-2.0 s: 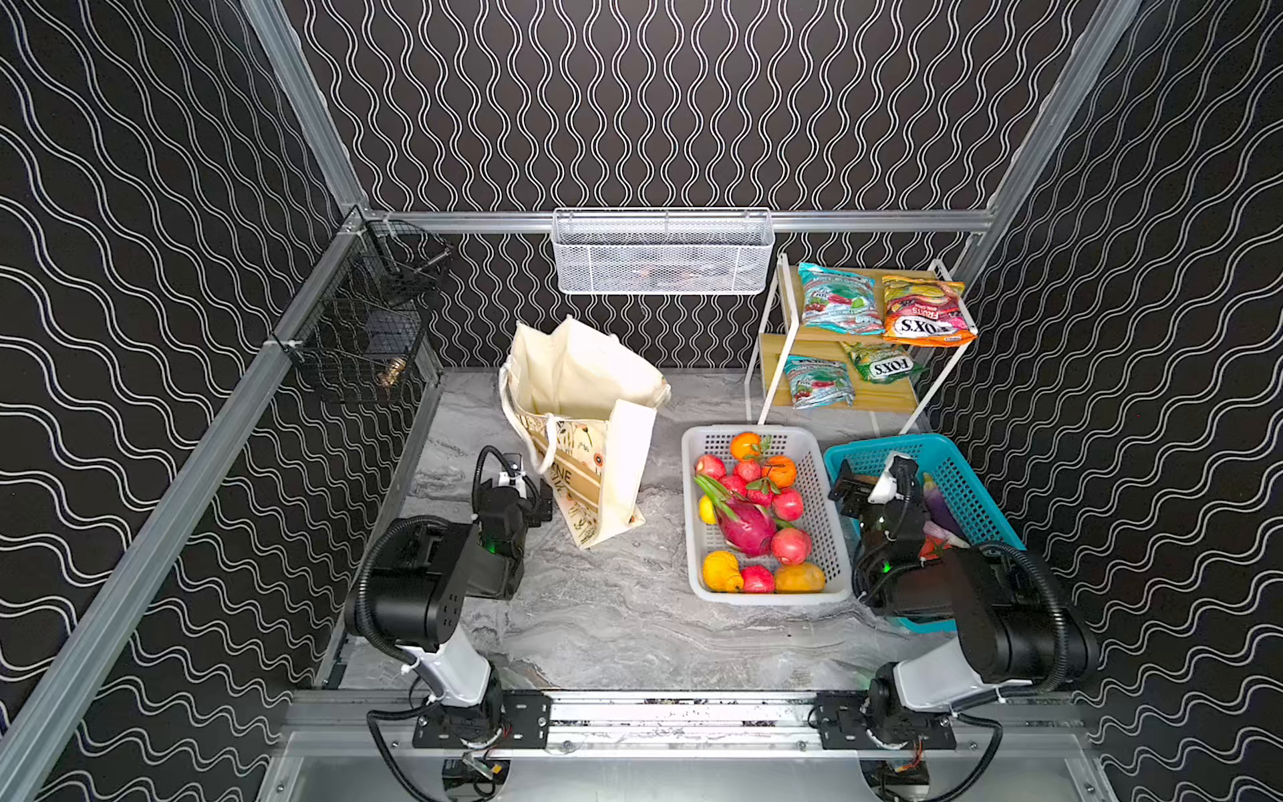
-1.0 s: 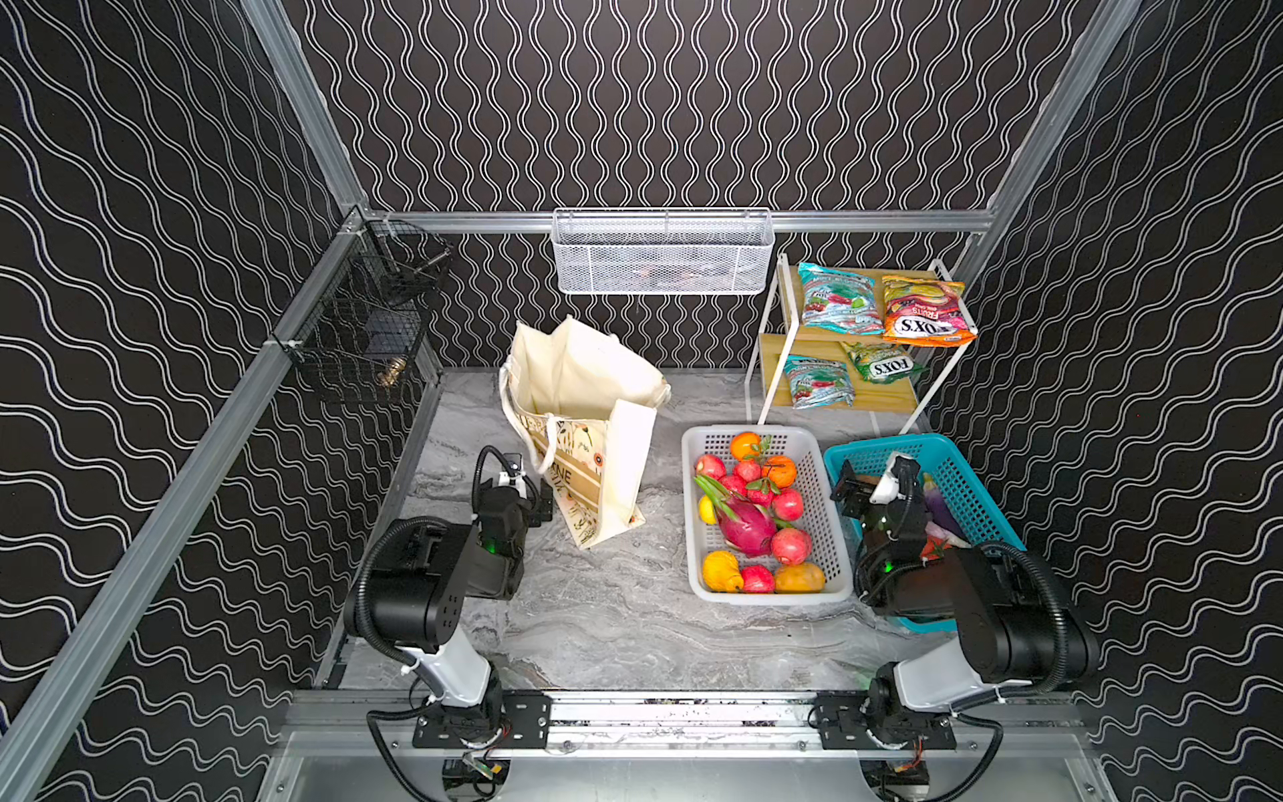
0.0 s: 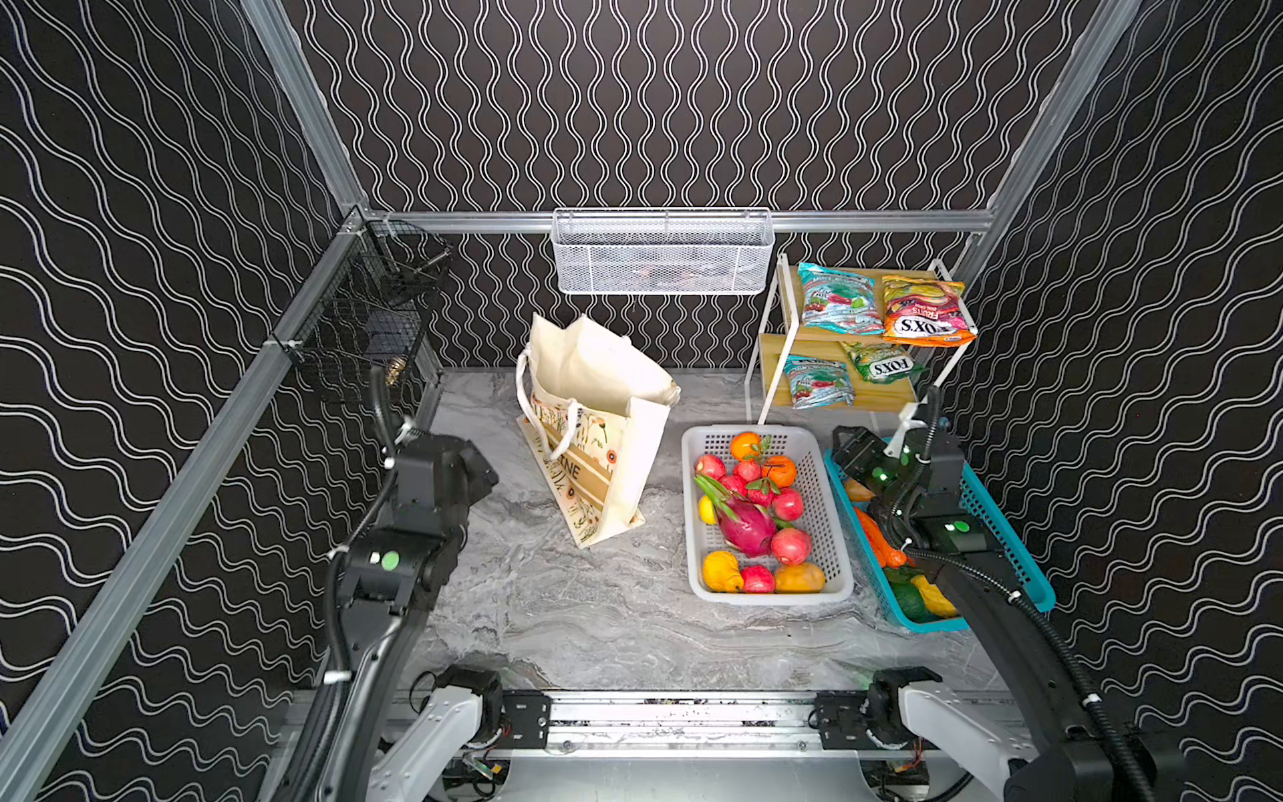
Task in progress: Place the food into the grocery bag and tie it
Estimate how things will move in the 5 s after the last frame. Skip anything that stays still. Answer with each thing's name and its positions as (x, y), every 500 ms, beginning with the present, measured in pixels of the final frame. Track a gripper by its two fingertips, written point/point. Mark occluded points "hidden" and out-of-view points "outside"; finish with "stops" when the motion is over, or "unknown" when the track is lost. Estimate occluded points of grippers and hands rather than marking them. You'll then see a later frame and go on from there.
cream tote bag: (593, 421) (591, 421) (591, 421) (591, 421) (590, 421) (591, 454) (599, 489) (600, 500) (603, 504) (612, 509) (632, 516)
robot's left gripper: (423, 481)/(467, 452) (504, 429)/(556, 402) (509, 409)/(551, 377) (517, 405)/(541, 388) (524, 409)/(532, 403) (545, 428)/(546, 427) (559, 452)/(560, 451) (559, 460)/(560, 459) (554, 461)/(555, 460) (531, 489)/(532, 488) (565, 503)/(565, 502)
robot's right gripper: (839, 430)/(867, 448) (759, 440)/(788, 450) (752, 446)/(783, 453) (750, 440)/(782, 446) (736, 429)/(768, 435) (713, 412)/(743, 416) (652, 455)/(679, 450) (660, 463)/(675, 461) (670, 483)/(671, 483) (686, 478)/(687, 478) (691, 483)/(697, 482)

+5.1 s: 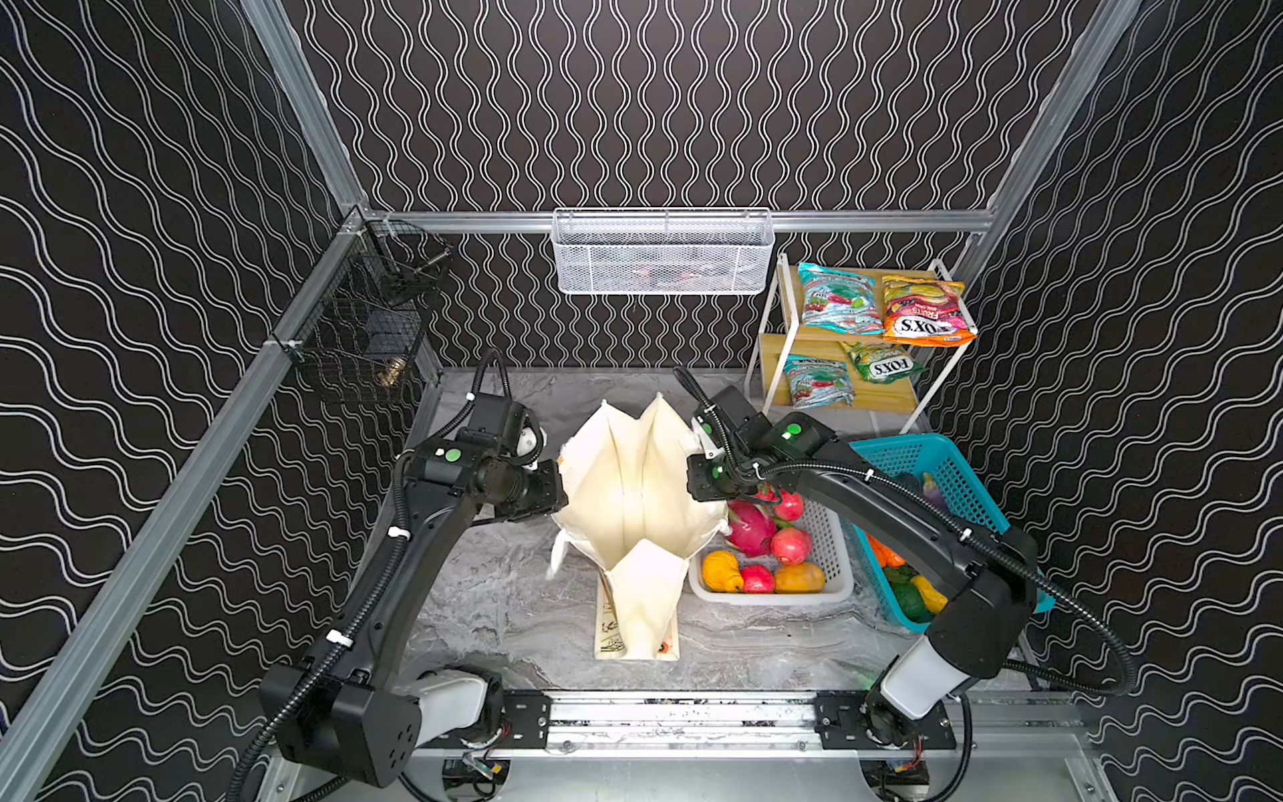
red apple: (790, 545) (790, 545) (790, 545) (790, 545) (790, 545) (790, 545) (790, 545) (790, 545) (789, 546) (792, 543) (762, 503)
robot's right gripper: (689, 487)/(700, 485) (684, 481)/(703, 479) (704, 475)/(705, 475) (681, 470)/(711, 466) (694, 428)/(746, 427) (772, 451)/(818, 465) (780, 532)/(822, 548) (776, 533)/(818, 552) (768, 539)/(805, 556) (772, 538)/(799, 552) (785, 499)/(813, 513)

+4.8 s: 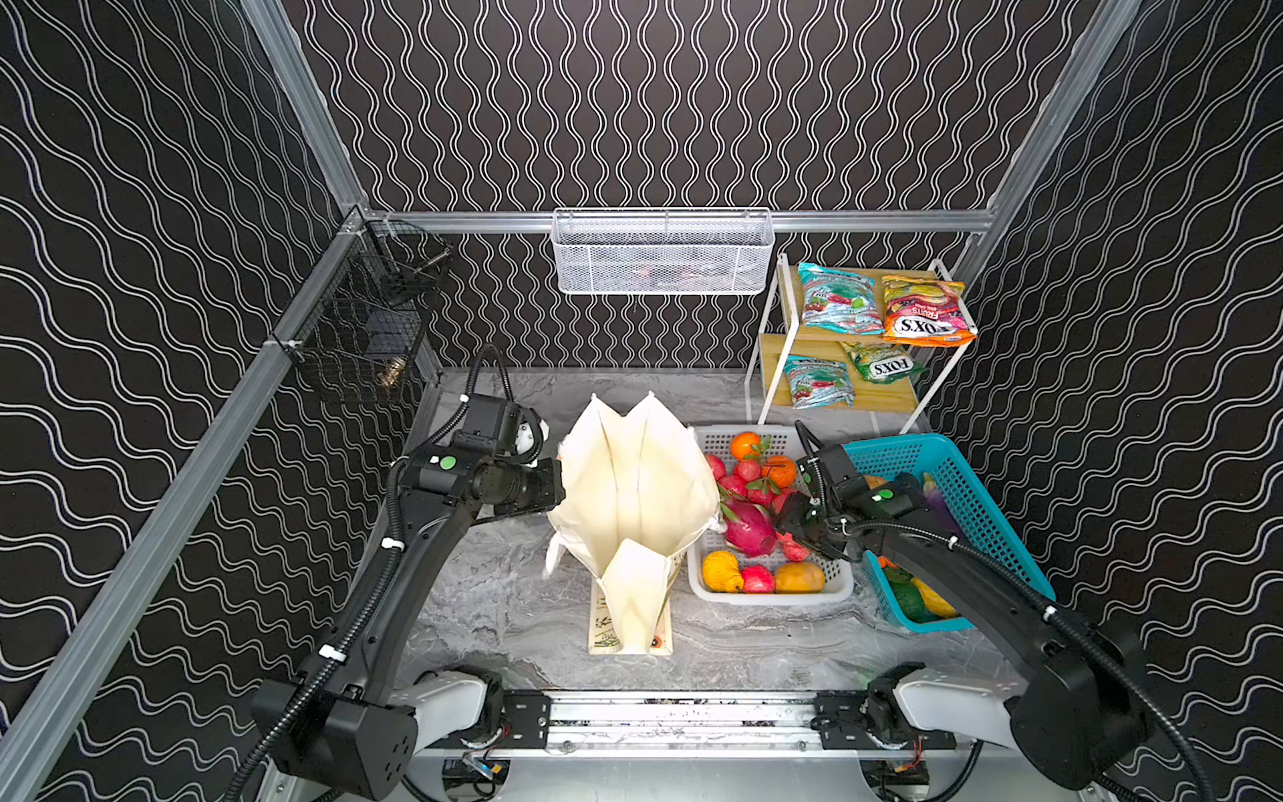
red apple: (796, 537) (723, 463) (653, 457) (624, 497) (631, 519) stops
robot's right gripper: (776, 524)/(804, 537) (778, 424)/(806, 436) (614, 465)/(643, 463) (606, 504)/(635, 500) (615, 524)/(644, 519) (614, 538)/(649, 531) (607, 532)/(654, 523) (602, 468)/(654, 464) (669, 415)/(722, 412) (754, 455)/(807, 460) (735, 524)/(783, 524)

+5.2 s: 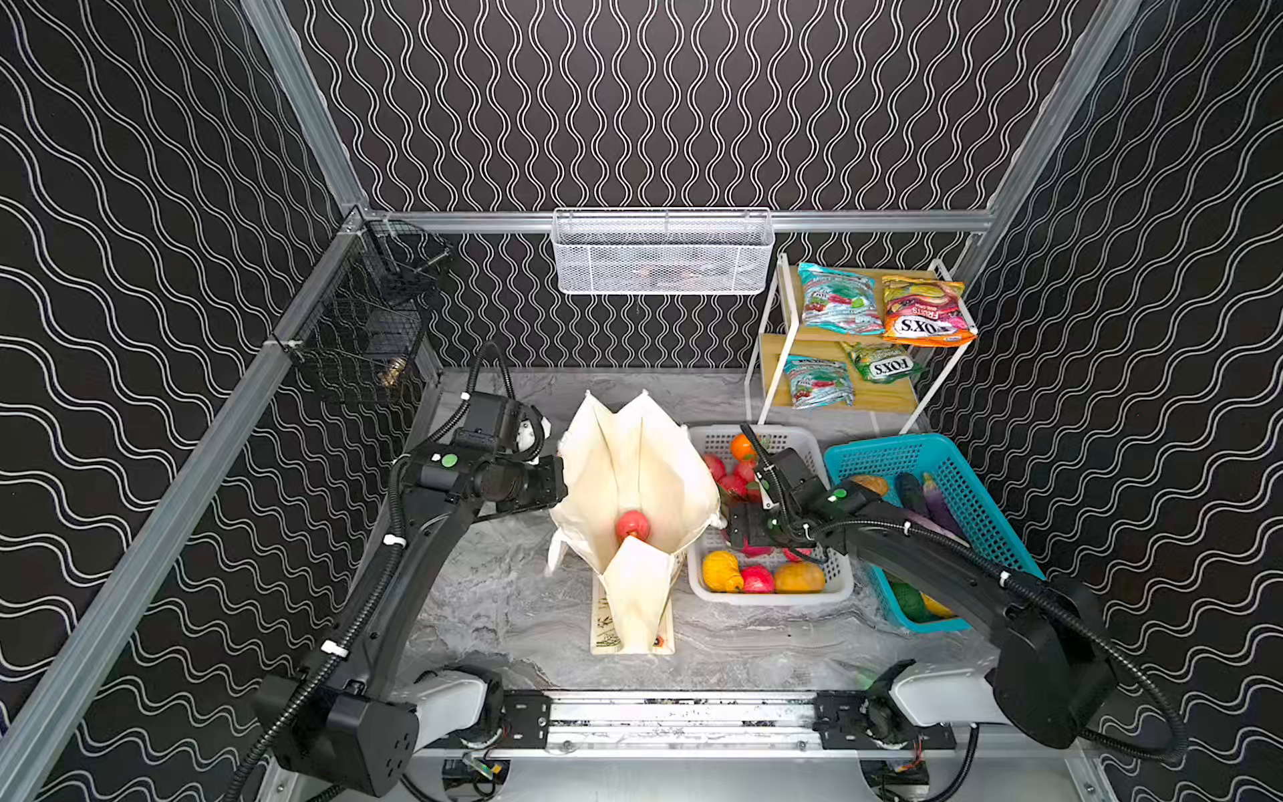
pink dragon fruit: (744, 523) (746, 523) (746, 525) (746, 526) (745, 527) (744, 527) (759, 493) (749, 437) (653, 433) (633, 491) (631, 511)
robot's right gripper: (729, 531)/(777, 528) (723, 526)/(770, 519) (722, 523)/(768, 514) (717, 520)/(763, 509) (717, 535)/(760, 519) (716, 534)/(756, 520) (728, 516)/(766, 509) (766, 423)/(810, 423) (625, 445)/(665, 435) (614, 501)/(654, 491) (615, 527)/(656, 514)

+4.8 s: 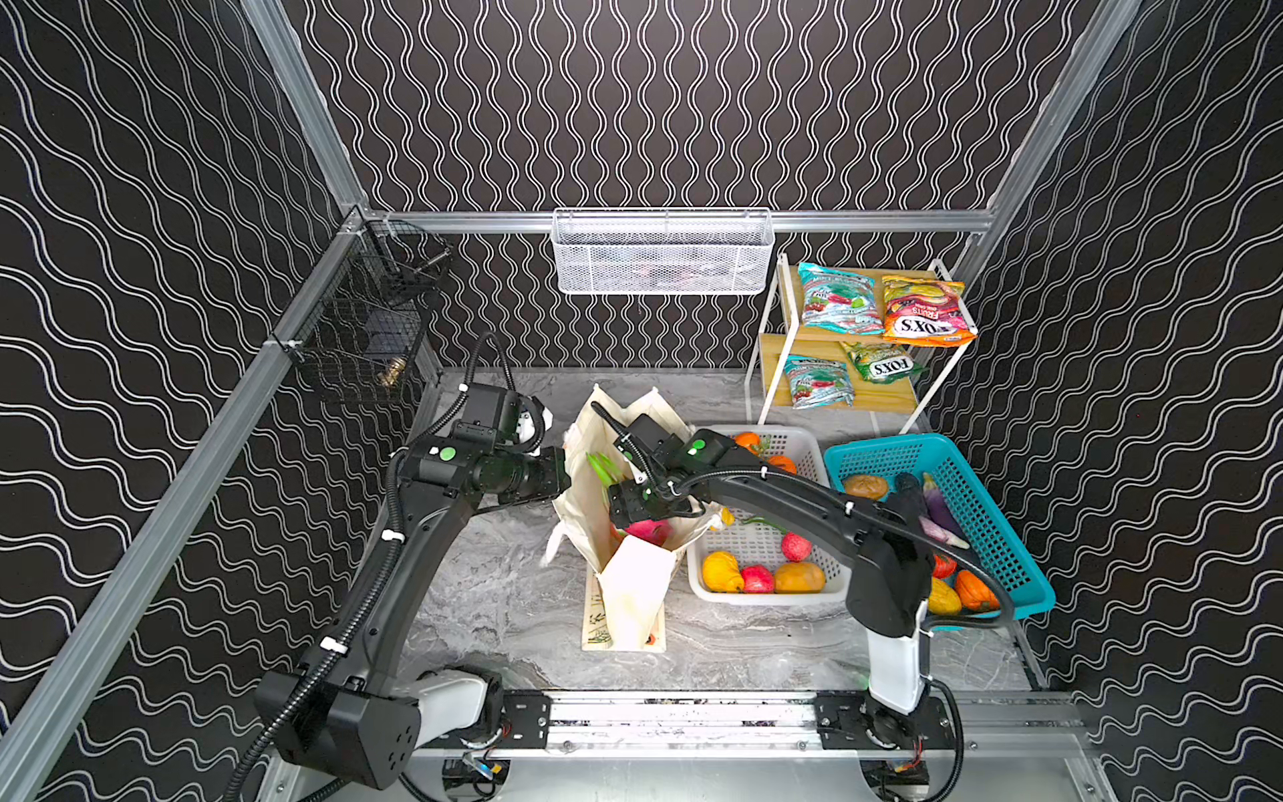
robot's right gripper: (613, 517)/(654, 505) (612, 532)/(657, 518) (610, 527)/(656, 513) (606, 486)/(655, 475) (660, 413)/(714, 408) (783, 429)/(835, 444) (766, 451)/(814, 466) (742, 441)/(786, 453) (735, 443)/(775, 454) (732, 437)/(775, 447) (711, 466)/(755, 469)

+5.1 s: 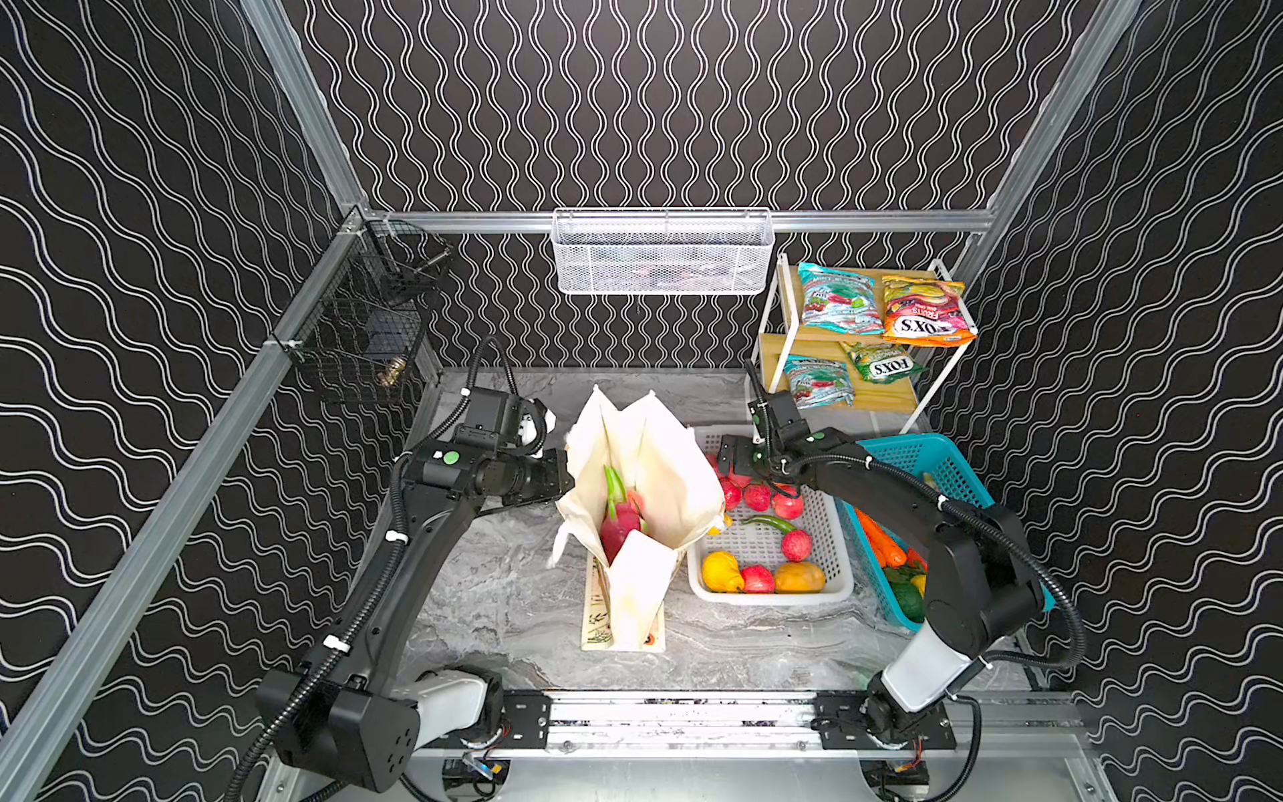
orange: hidden hidden hidden hidden hidden (634, 435) (625, 464) (616, 494) stops
robot's right gripper: (718, 460)/(763, 464) (720, 449)/(759, 456) (723, 450)/(748, 456) (735, 440)/(753, 445) (741, 406)/(760, 411) (625, 426)/(643, 424) (604, 481)/(623, 478) (604, 507)/(623, 503) (601, 518)/(631, 510) (594, 484)/(642, 471) (645, 411)/(702, 403)

